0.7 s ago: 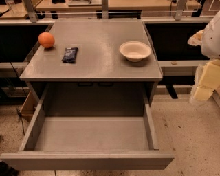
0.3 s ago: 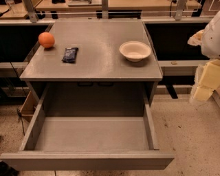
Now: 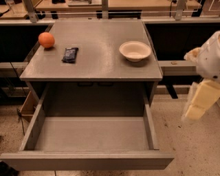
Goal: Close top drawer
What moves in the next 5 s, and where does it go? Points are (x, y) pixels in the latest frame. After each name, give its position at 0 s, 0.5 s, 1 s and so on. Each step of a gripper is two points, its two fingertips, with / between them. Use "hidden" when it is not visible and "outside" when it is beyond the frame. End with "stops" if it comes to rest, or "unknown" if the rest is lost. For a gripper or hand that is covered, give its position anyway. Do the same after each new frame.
gray top drawer: (92, 129) (92, 129) (92, 129) (92, 129) (92, 129) (92, 129) (92, 129) (92, 129) (92, 126) (92, 122) (93, 116)
robot gripper with yellow fingers: (185, 57)/(186, 120) (170, 85)/(168, 152) (165, 96)/(160, 165) (160, 105)/(154, 169) (149, 125)/(144, 175) (145, 143)/(140, 171) (140, 158)/(137, 170) (134, 168)/(133, 171) (130, 164)/(129, 168) (127, 156)/(126, 159) (124, 145)/(123, 147)

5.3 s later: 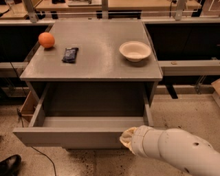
gray top drawer: (93, 112) (93, 108) (93, 104) (93, 104) (93, 103) (94, 99) (95, 96) (95, 92) (95, 90) stops
robot gripper with yellow fingers: (121, 137)/(120, 139) (119, 131)/(118, 134) (117, 126)/(116, 128) (118, 126)/(118, 128) (121, 124)/(121, 126) (123, 121)/(123, 123) (124, 117)/(124, 119) (124, 110)/(123, 112) (121, 107)/(121, 109) (122, 107)/(122, 109) (125, 107)/(125, 109)

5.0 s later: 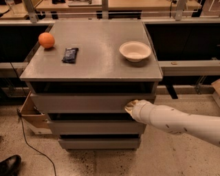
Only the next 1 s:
robot gripper with yellow fingers: (125, 107)/(125, 109) (133, 109)/(132, 110) (142, 113)/(141, 115)

